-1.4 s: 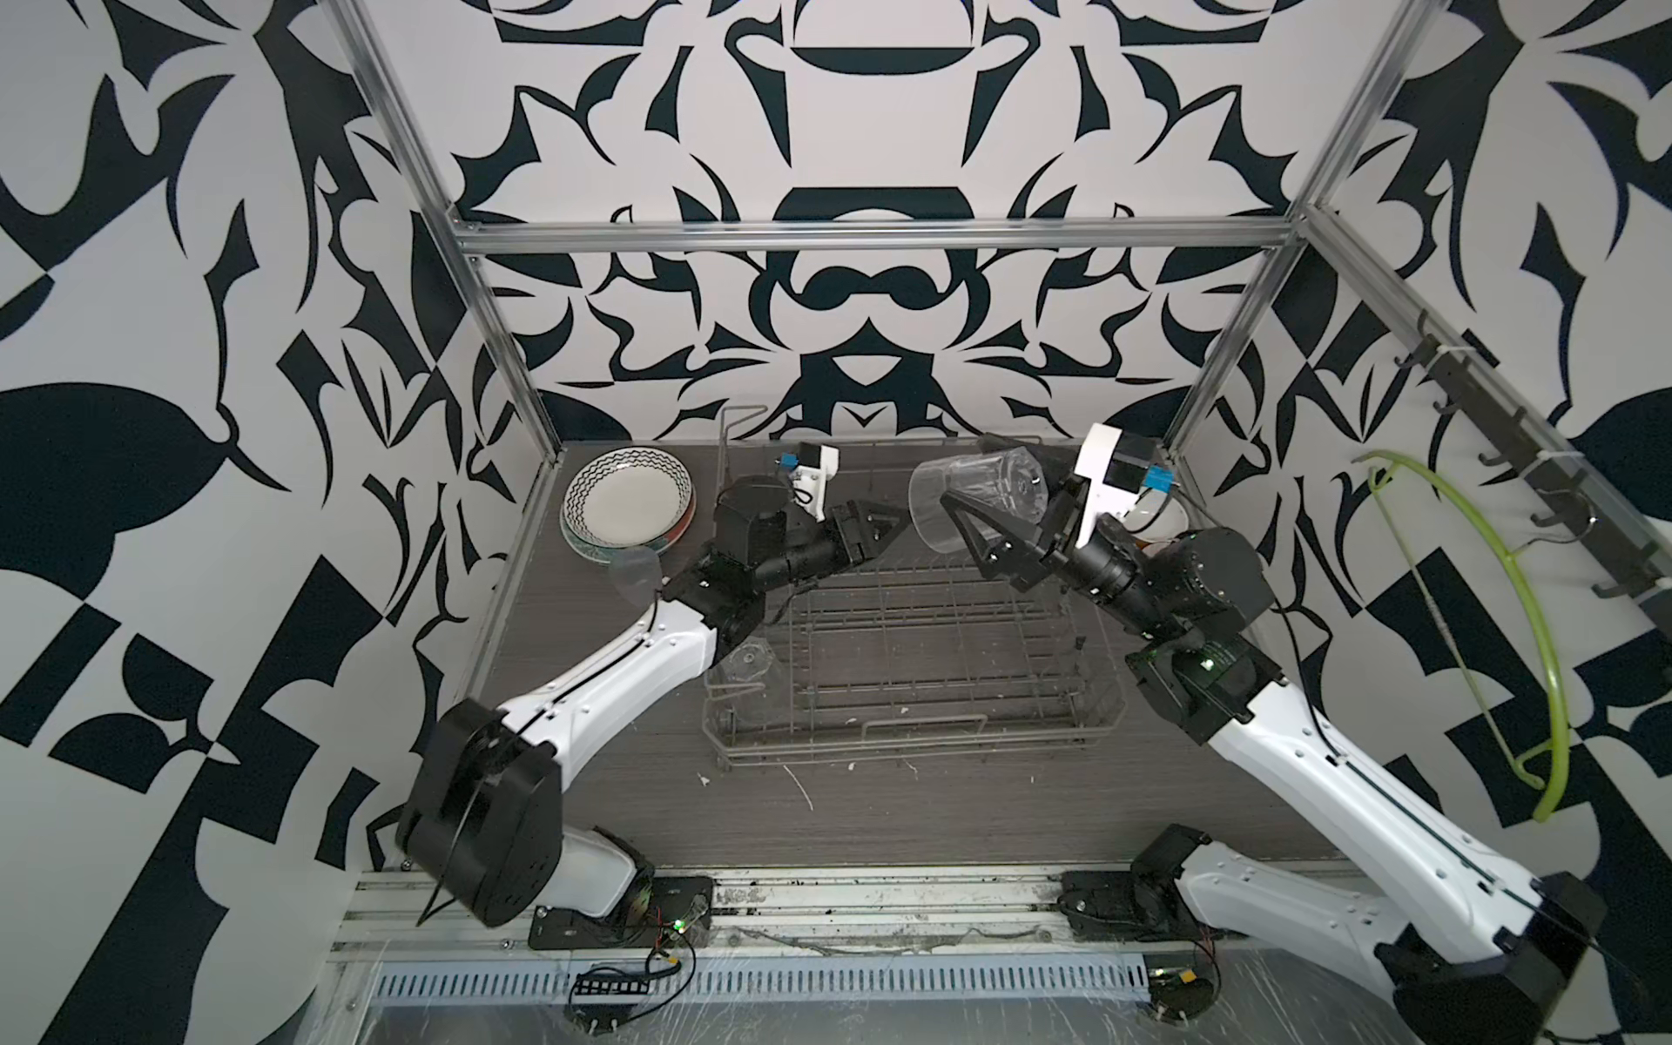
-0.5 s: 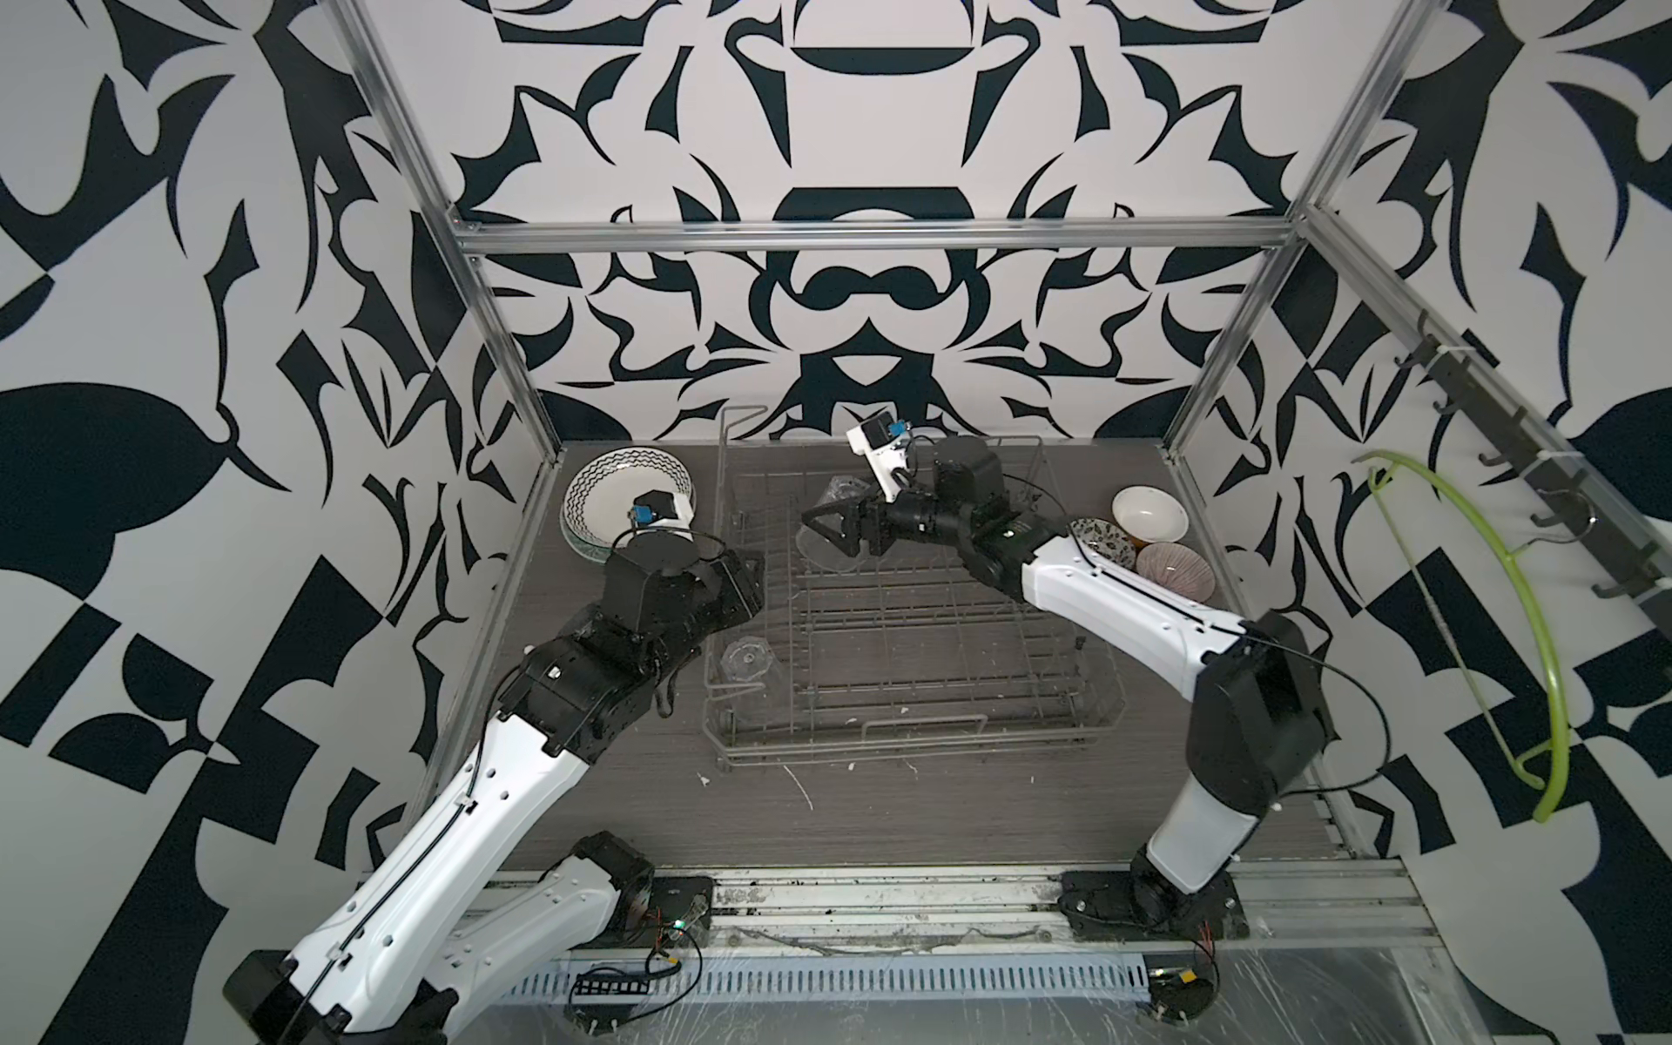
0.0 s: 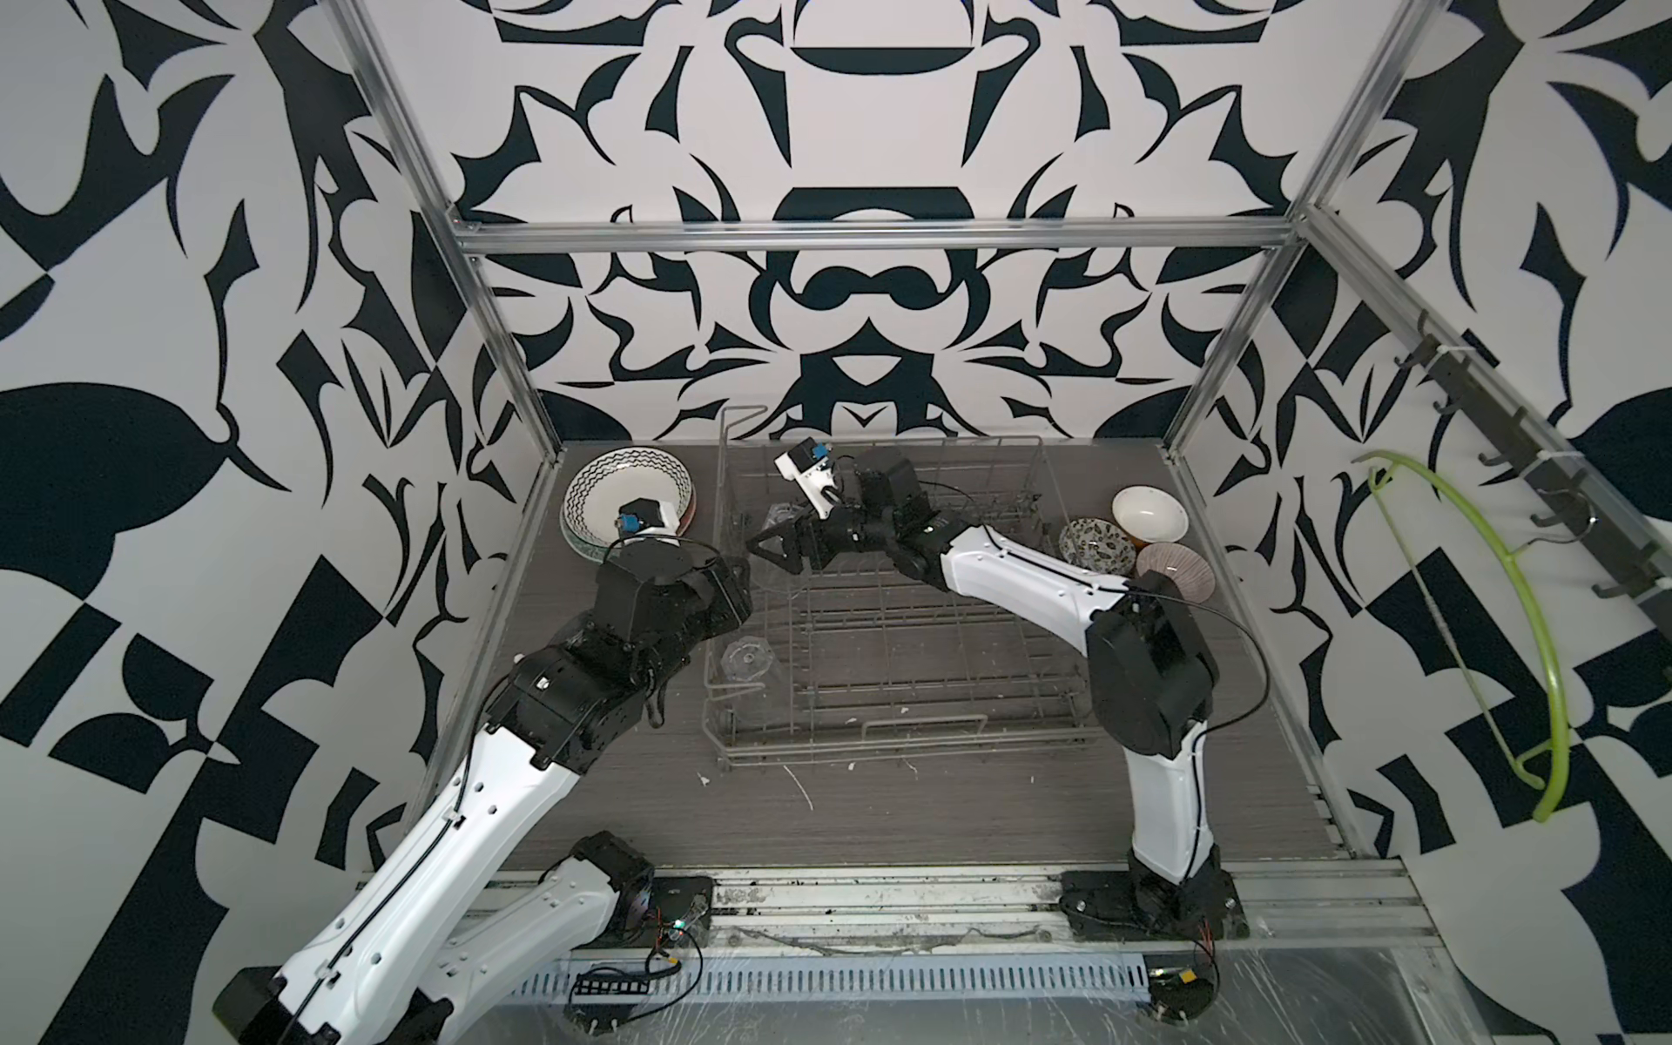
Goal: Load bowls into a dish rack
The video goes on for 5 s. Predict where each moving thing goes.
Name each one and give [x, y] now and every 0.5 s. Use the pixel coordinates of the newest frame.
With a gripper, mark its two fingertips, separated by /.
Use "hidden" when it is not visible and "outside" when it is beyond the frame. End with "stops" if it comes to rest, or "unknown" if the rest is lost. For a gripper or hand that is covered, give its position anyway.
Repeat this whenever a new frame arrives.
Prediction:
clear plastic cup: [786, 536] [773, 539] [760, 543] stops
robot's left gripper: [710, 578]/[748, 565] [701, 583]/[739, 569] [698, 583]/[738, 570] [700, 583]/[739, 570] [703, 585]/[743, 572] [699, 585]/[739, 571] [699, 585]/[740, 571] [689, 591]/[731, 577] [594, 590]/[633, 566] [599, 602]/[628, 581] [601, 587]/[625, 568]
robot's right gripper: [744, 540]/[768, 518] [720, 556]/[742, 531] [719, 562]/[737, 530] [716, 551]/[733, 515] [717, 552]/[735, 515] [723, 561]/[743, 522] [734, 562]/[756, 521] [757, 560]/[781, 517] [818, 585]/[847, 552] [806, 681]/[833, 646] [828, 686]/[858, 653]

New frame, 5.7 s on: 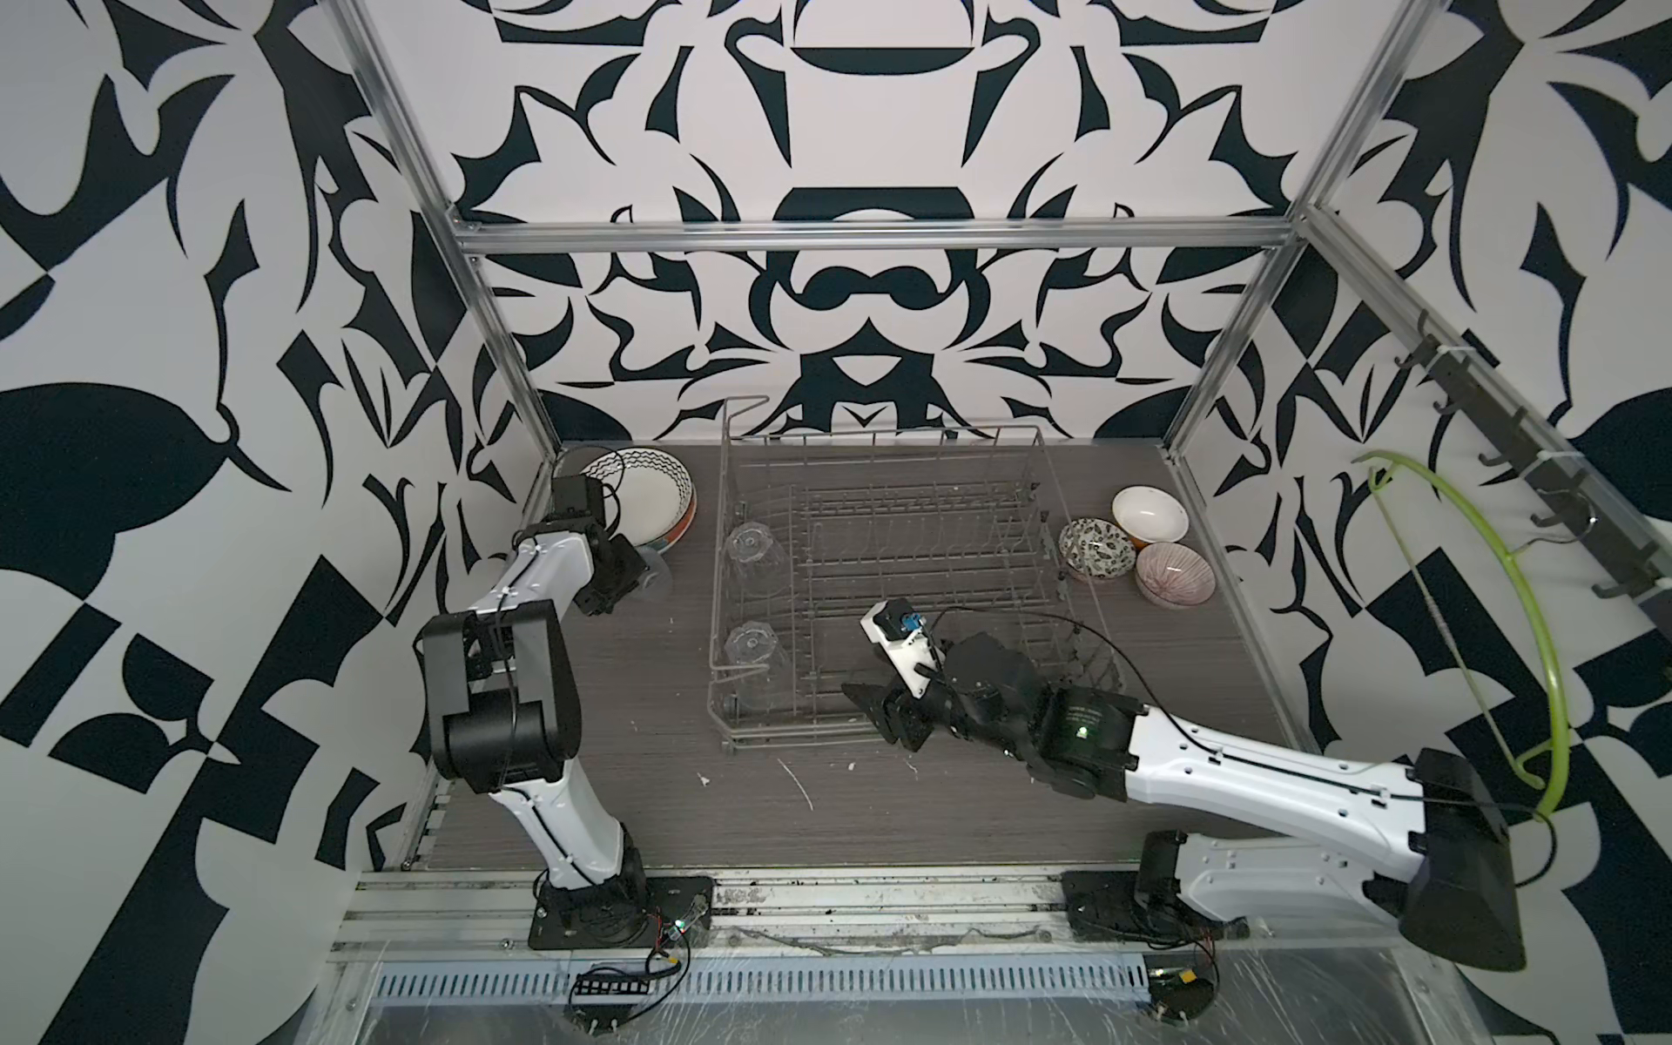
frosted textured tumbler: [643, 570] [635, 536] [679, 489] [791, 486] [896, 484] [889, 497] [907, 514] [919, 522] [923, 521] [924, 513] [922, 496]
robot's left gripper: [621, 587]/[624, 584] [611, 554]/[614, 552] [654, 502]/[657, 499] [794, 474]/[795, 473] [881, 477]/[880, 477] [882, 487]/[881, 488] [905, 506]/[903, 507] [912, 513]/[911, 514] [914, 513]/[912, 514] [917, 512]/[915, 512] [912, 519]/[905, 521]
robot's right gripper: [835, 686]/[864, 653] [841, 688]/[874, 652] [842, 649]/[887, 600] [908, 560]/[957, 498] [923, 606]/[938, 515] [939, 581]/[957, 493] [921, 557]/[936, 476] [919, 551]/[929, 471] [912, 549]/[920, 472] [903, 538]/[906, 480] [913, 520]/[919, 463]

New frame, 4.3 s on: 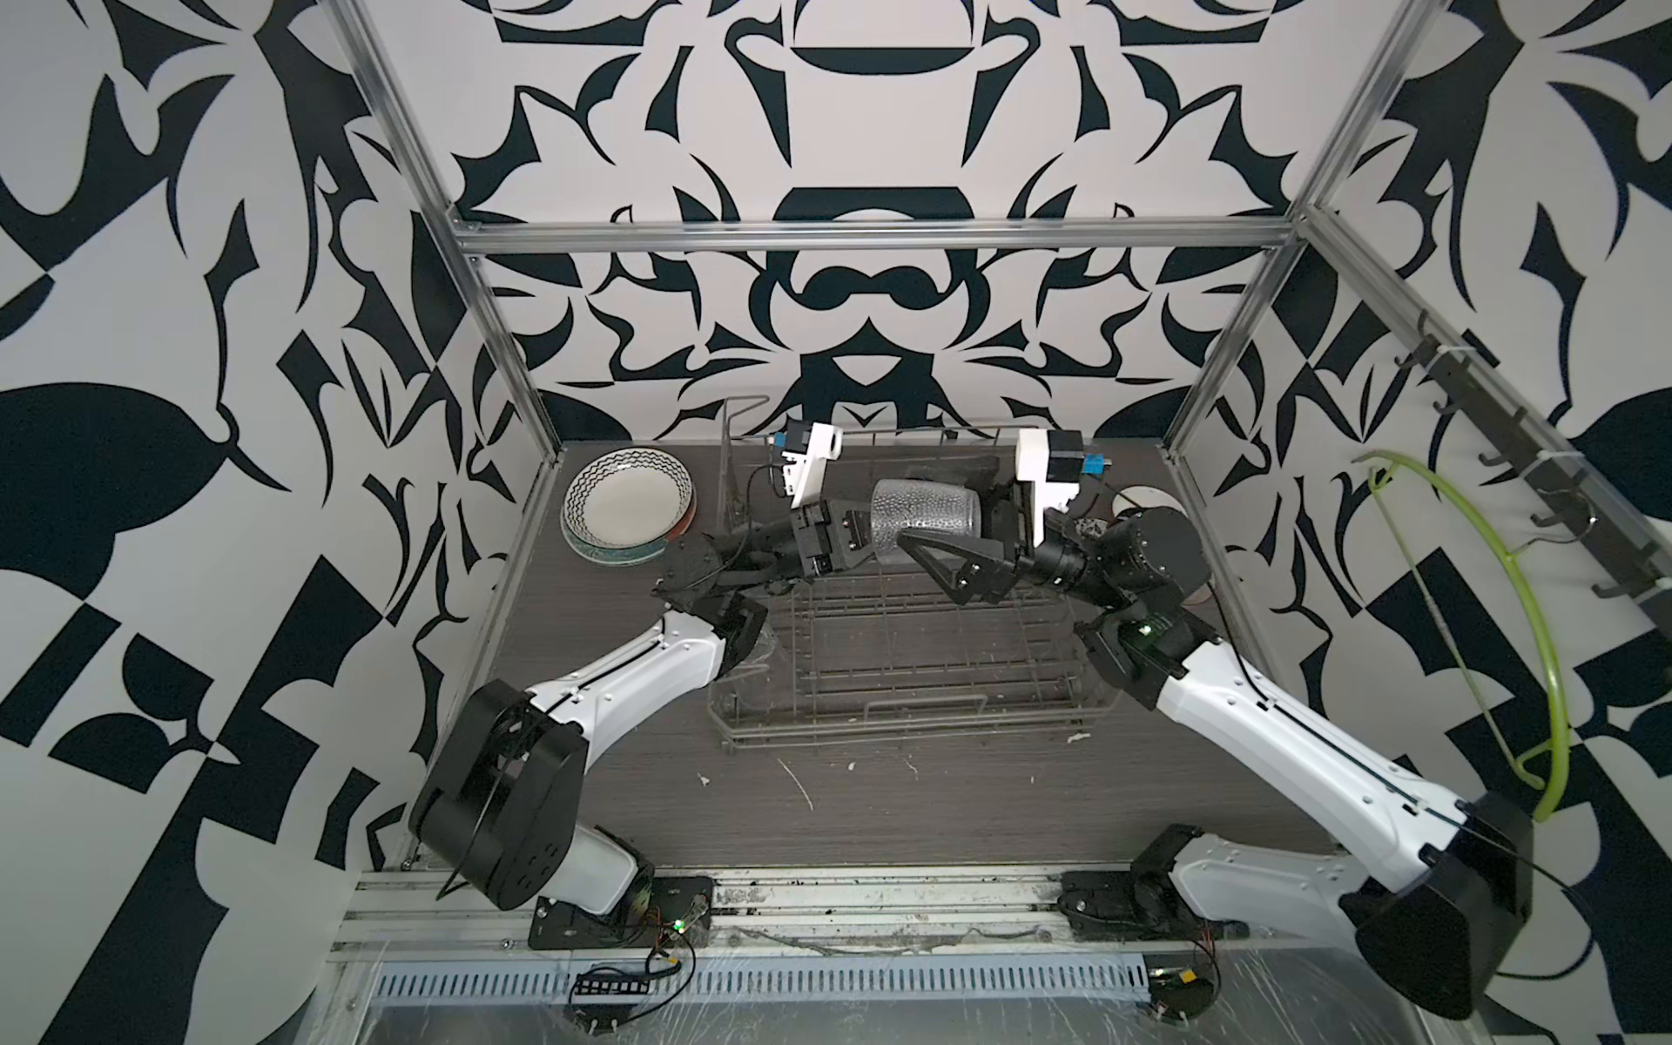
frosted textured tumbler: [925, 520] [923, 502] [920, 485] [868, 506] [802, 541] [770, 572] [757, 599] stops
robot's left gripper: [918, 513]/[916, 513] [918, 512]/[913, 514] [893, 525]/[893, 525] [762, 553]/[787, 548] [710, 579]/[739, 573] [688, 589]/[719, 582] [681, 598]/[712, 591] stops
robot's right gripper: [902, 542]/[908, 476] [905, 535]/[908, 477] [918, 493]/[928, 436] [840, 507]/[856, 479] [762, 539]/[781, 511] [732, 589]/[751, 559] [727, 600]/[746, 570] [725, 605]/[744, 575] [724, 605]/[745, 572] [724, 603]/[747, 570] [732, 576]/[756, 538]

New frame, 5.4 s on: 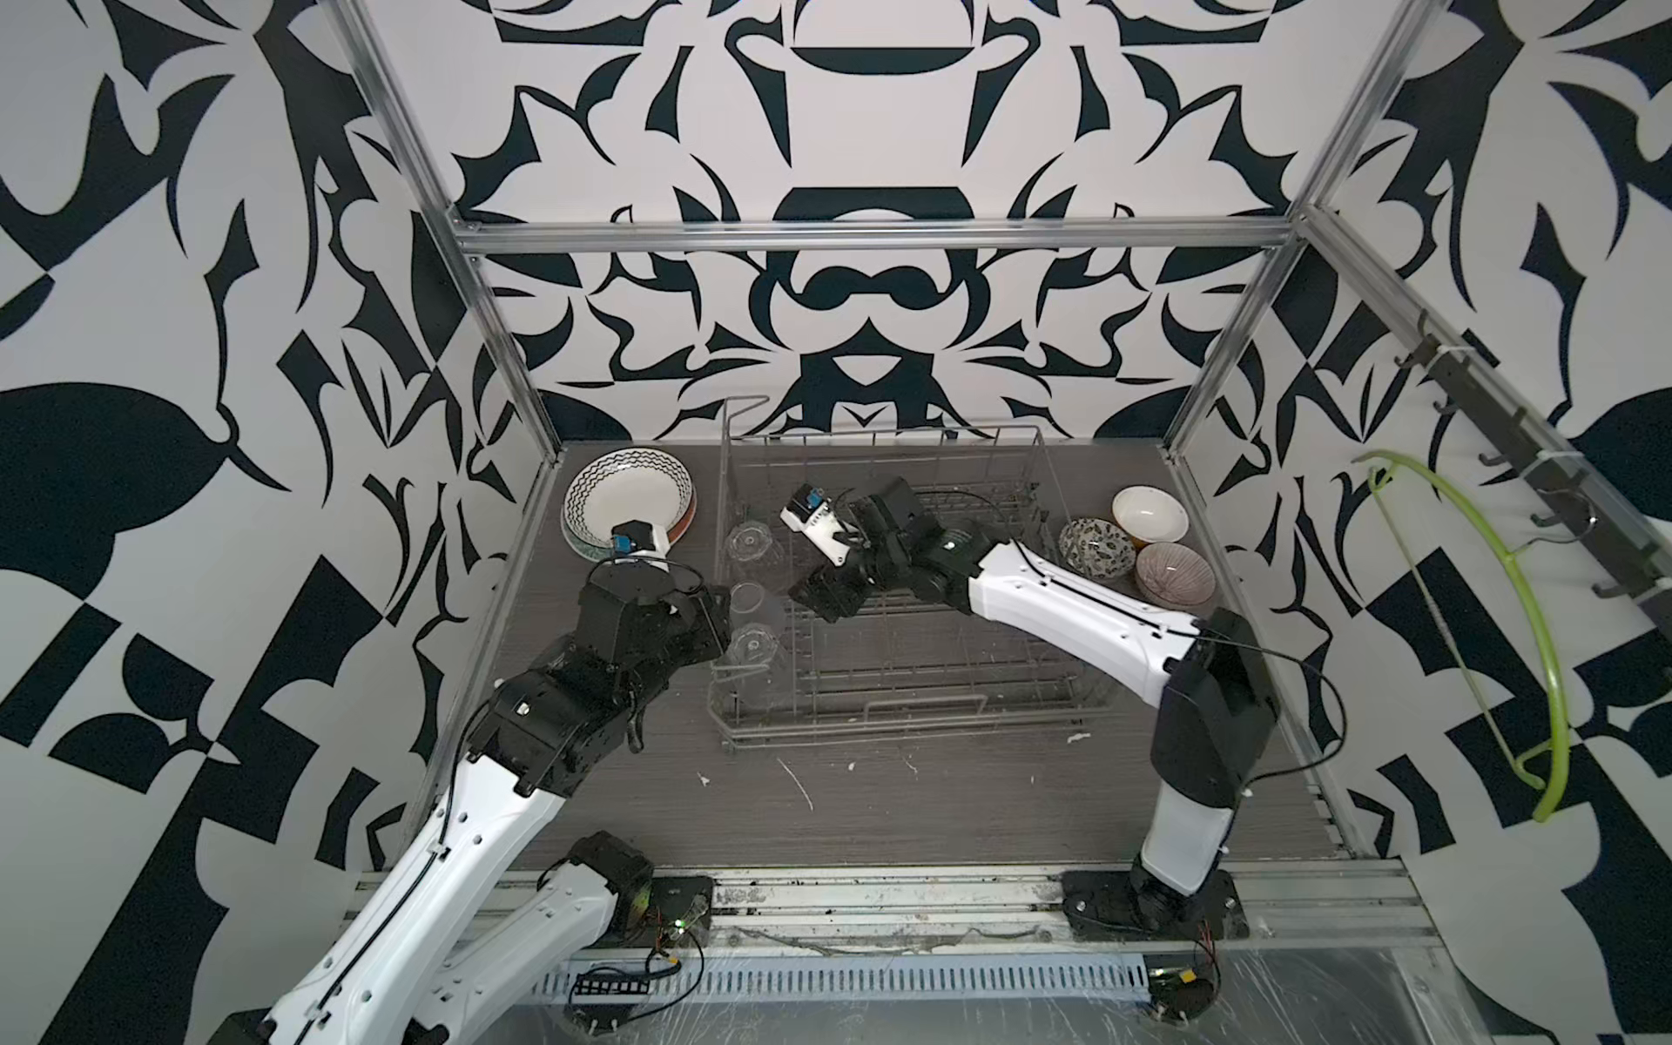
robot's left gripper: [694, 601]/[728, 593] [706, 603]/[732, 597] [709, 611]/[721, 608] [713, 606]/[717, 605] [695, 603]/[699, 602] [679, 605]/[698, 600] [670, 614]/[698, 605] [662, 620]/[694, 610] [673, 611]/[703, 601] [657, 590]/[683, 578] [683, 597]/[710, 585]
robot's right gripper: [781, 586]/[811, 553] [916, 594]/[959, 568] [967, 608]/[1016, 589] [996, 607]/[1049, 590] [1013, 607]/[1070, 592] [1015, 607]/[1075, 593] [1017, 607]/[1078, 594] [1027, 603]/[1095, 593] [1072, 586]/[1134, 592] [1153, 539]/[1199, 560] [1182, 553]/[1220, 575]

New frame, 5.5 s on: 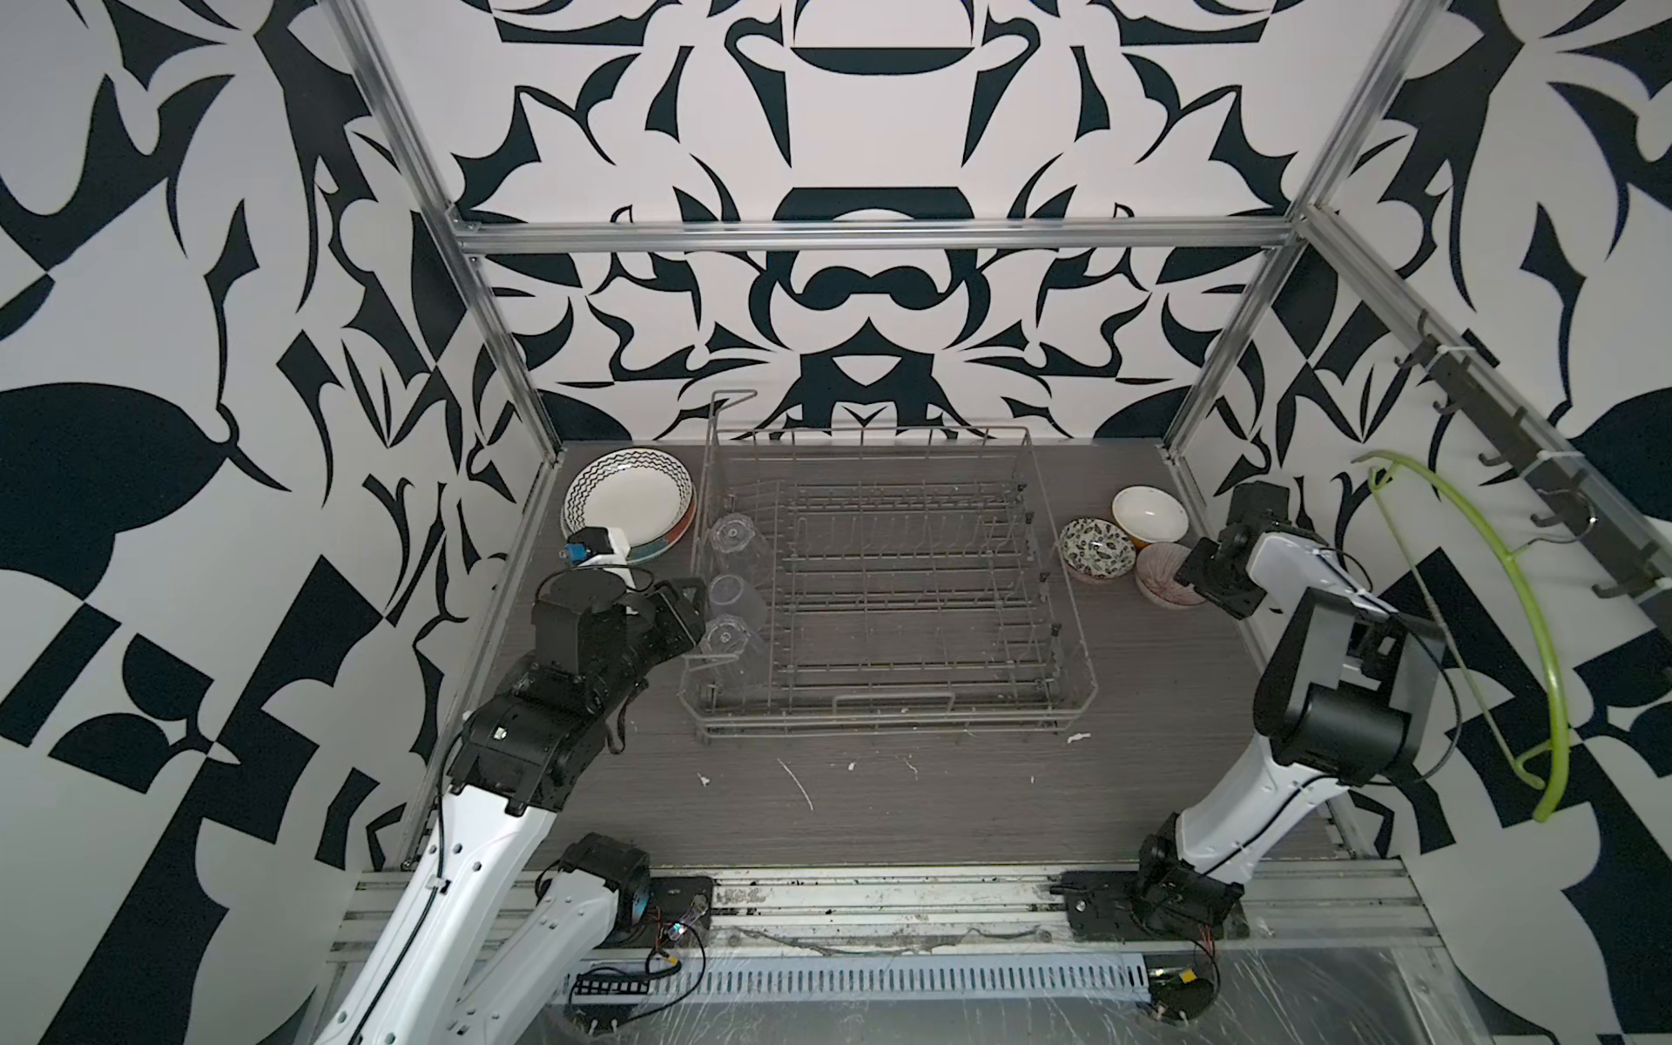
clear plastic cup: [734, 536] [734, 536] [734, 536] [734, 536] [734, 536] [742, 534] [765, 532] [781, 530] [781, 530] hidden [768, 530]
frosted textured tumbler: [729, 590] [729, 590] [729, 590] [729, 590] [729, 590] [743, 589] [774, 585] [794, 583] [794, 583] [790, 583] [765, 588]
clear drinking glass: [726, 637] [726, 637] [726, 637] [726, 637] [726, 637] [746, 636] [785, 632] [810, 630] [810, 630] [804, 631] [765, 638]
wire dish rack: [880, 583] [880, 583] [880, 583] [880, 583] [880, 583] [893, 574] [917, 561] [933, 554] [933, 554] [931, 557] [916, 575]
pink bowl: [1173, 575] [1173, 575] [1170, 575] [1179, 568] [1155, 544] [1046, 521] [940, 540] [902, 565] [910, 556] stops
robot's left gripper: [675, 596]/[702, 584] [665, 607]/[691, 594] [666, 609]/[693, 596] [670, 611]/[697, 598] [680, 609]/[706, 596] [707, 606]/[733, 596] [768, 597]/[796, 593] [769, 549]/[799, 545] [765, 563]/[799, 559] [772, 577]/[795, 574] [726, 582]/[731, 581]
robot's right gripper: [1190, 576]/[1222, 598] [1188, 586]/[1212, 605] [1194, 588]/[1197, 591] [1208, 588]/[1212, 591] [1219, 569]/[1223, 572] [1052, 494]/[1056, 494] [974, 509]/[979, 508] [921, 543]/[925, 542] [931, 535]/[935, 533] stops

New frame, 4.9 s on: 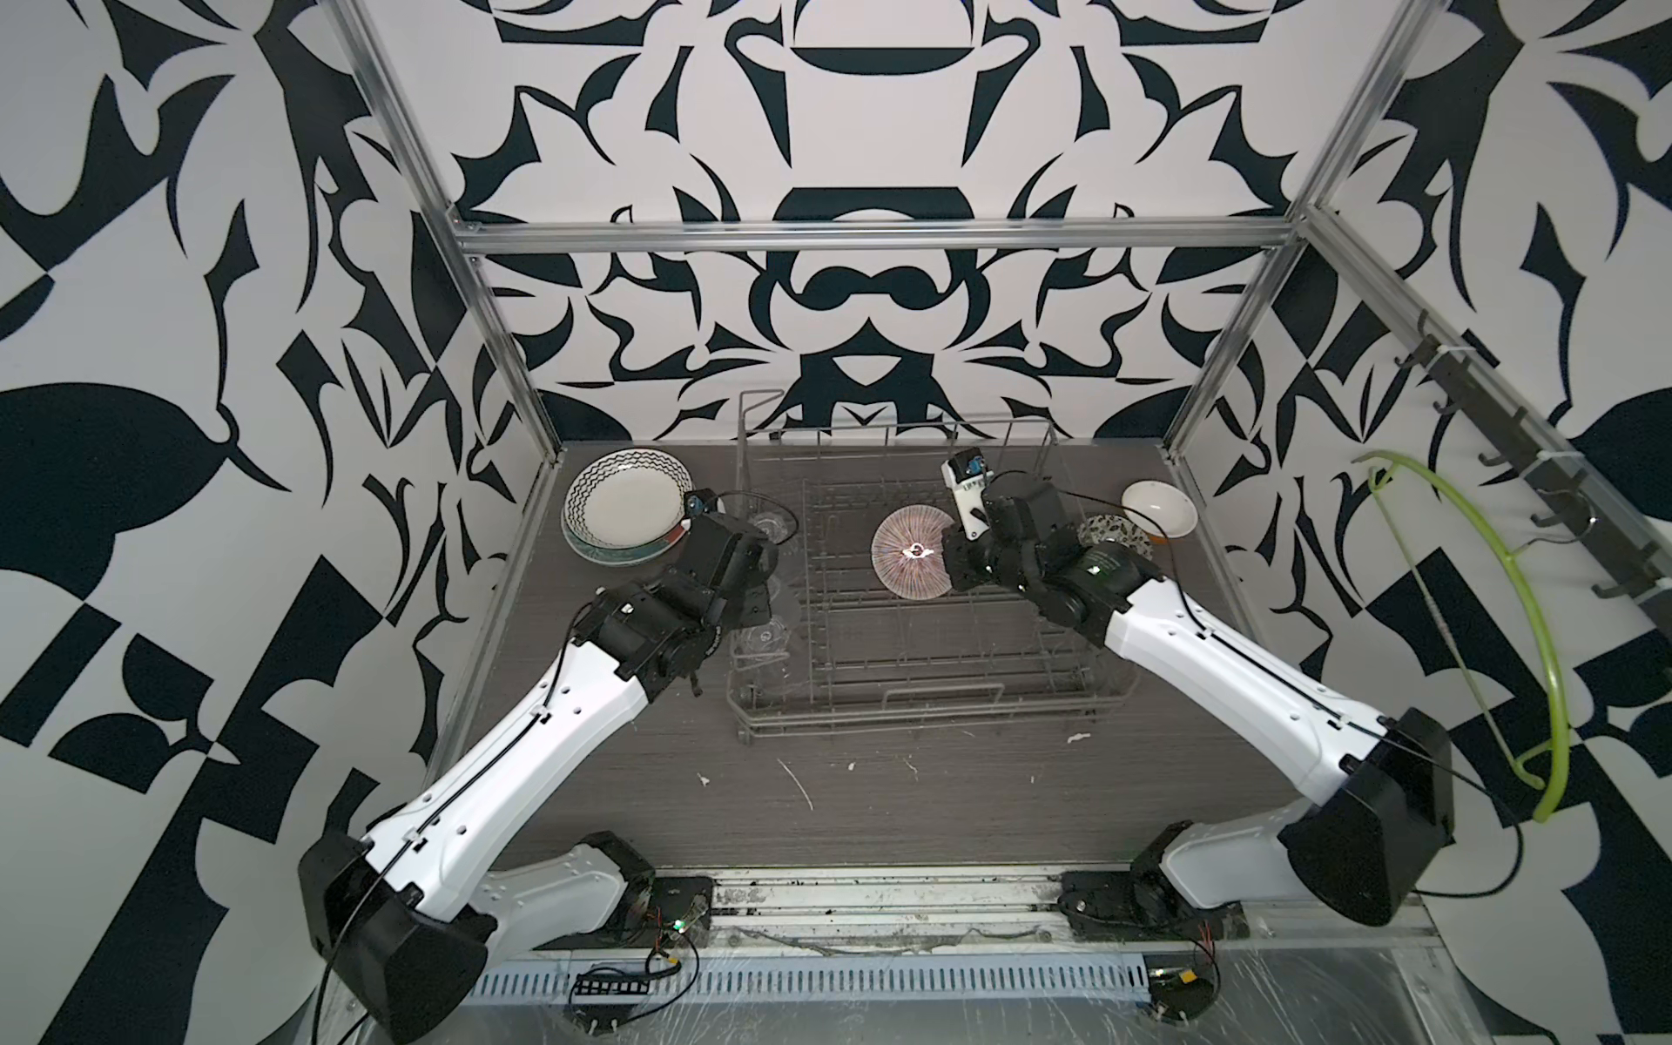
pink bowl: [917, 551] [914, 554] [912, 556] [907, 550] [904, 546] [904, 546] [908, 548] [857, 485] [893, 482] [890, 483] [886, 470]
robot's left gripper: [733, 580]/[738, 579] [699, 576]/[732, 572] [746, 512]/[775, 510] [836, 525]/[863, 527] [850, 535]/[873, 538] [860, 537]/[877, 539] [873, 539]/[879, 539] [836, 498]/[840, 497] [881, 490]/[884, 489] stops
robot's right gripper: [938, 529]/[943, 528] [943, 529]/[948, 527] [935, 535]/[939, 533] [925, 527]/[930, 525] [923, 523]/[927, 522] [921, 523]/[925, 521] [921, 525]/[932, 521] [924, 525]/[971, 501] [886, 549]/[922, 516] [897, 510]/[934, 486] [880, 489]/[913, 469]

